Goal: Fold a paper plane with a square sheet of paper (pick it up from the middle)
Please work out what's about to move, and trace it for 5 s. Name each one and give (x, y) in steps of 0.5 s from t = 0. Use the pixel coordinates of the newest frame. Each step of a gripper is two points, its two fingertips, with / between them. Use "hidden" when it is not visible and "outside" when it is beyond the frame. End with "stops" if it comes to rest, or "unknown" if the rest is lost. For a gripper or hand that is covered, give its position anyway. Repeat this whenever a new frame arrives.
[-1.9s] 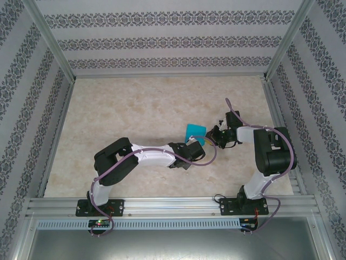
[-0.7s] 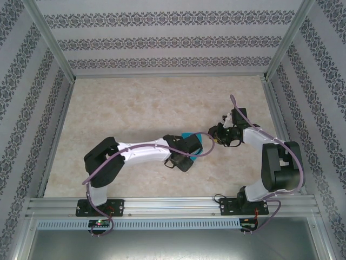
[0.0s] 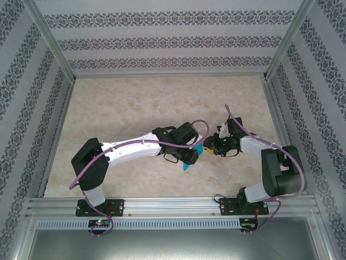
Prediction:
robot's left gripper: (192, 158)/(195, 160) (192, 160)/(195, 162) (189, 159)/(191, 160) (184, 159)/(186, 160) (183, 159)/(185, 160) (185, 159)/(186, 160) (185, 158)/(187, 159) (186, 159)/(188, 160) (190, 162)/(192, 163) (189, 166)/(190, 167) (189, 168)/(190, 169)
robot's right gripper: (202, 146)/(205, 148) (201, 146)/(203, 148) (201, 147)/(204, 149) (200, 148)/(203, 152) (197, 149)/(201, 153) (196, 150)/(198, 153) (197, 153)/(198, 153) stops

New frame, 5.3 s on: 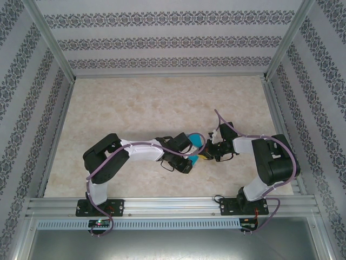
robot's left gripper: (188, 170)/(189, 171) (186, 173)/(187, 174) (191, 161)/(193, 162) (187, 161)/(188, 161) (188, 160)/(189, 161) stops
robot's right gripper: (198, 155)/(198, 155) (198, 155)/(198, 155) (198, 155)/(198, 155) (198, 155)/(198, 155) (198, 152)/(199, 153) (199, 152)/(200, 153) (198, 151)/(199, 151) (197, 151)/(197, 151) (193, 152)/(193, 152) (192, 151)/(192, 151) (190, 151)/(190, 151)

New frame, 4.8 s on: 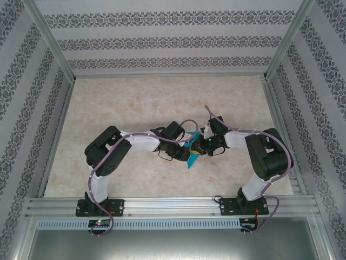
robot's left gripper: (188, 158)/(188, 159) (185, 155)/(187, 155) (185, 153)/(186, 153) (186, 154)/(187, 154) (186, 154)/(187, 154) (186, 155)/(187, 155) (186, 154)/(186, 154) (185, 152)/(185, 153) (183, 143)/(188, 144) (185, 144)/(189, 143) (188, 144)/(189, 144)

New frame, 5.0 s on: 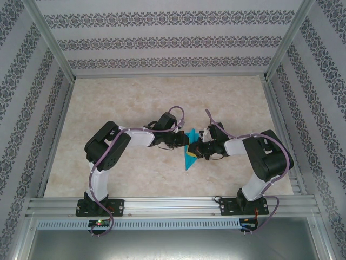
robot's right gripper: (186, 152)/(187, 153) (187, 152)/(189, 154) (189, 152)/(191, 154) (191, 163)/(195, 164) (190, 165)/(196, 164) (190, 165)/(195, 164) (192, 165)/(196, 163) (192, 164)/(196, 163) (191, 165)/(196, 163) (191, 156)/(196, 155) (190, 160)/(196, 159)

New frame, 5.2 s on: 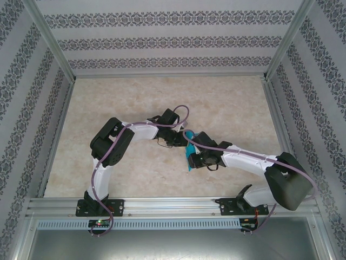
robot's left gripper: (187, 146)/(188, 146) (187, 145)/(190, 145) (186, 135)/(192, 134) (189, 151)/(191, 152) stops
robot's right gripper: (192, 162)/(197, 161) (192, 160)/(197, 158) (197, 158)/(201, 158) (195, 153)/(200, 154) (196, 151)/(201, 152) (196, 151)/(199, 152) (199, 153)/(199, 153) (200, 153)/(200, 153) (199, 152)/(199, 152) (195, 151)/(195, 151) (192, 150)/(192, 150)

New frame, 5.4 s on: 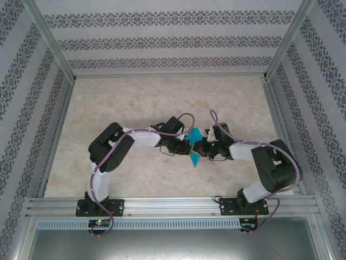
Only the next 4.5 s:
robot's left gripper: (189, 153)/(190, 154) (189, 153)/(189, 153) (189, 153)/(189, 153) (189, 153)/(189, 153) (189, 152)/(189, 152) (187, 147)/(189, 147) (188, 143)/(193, 143) (188, 142)/(193, 141) (188, 141)/(193, 141) (186, 143)/(188, 143)

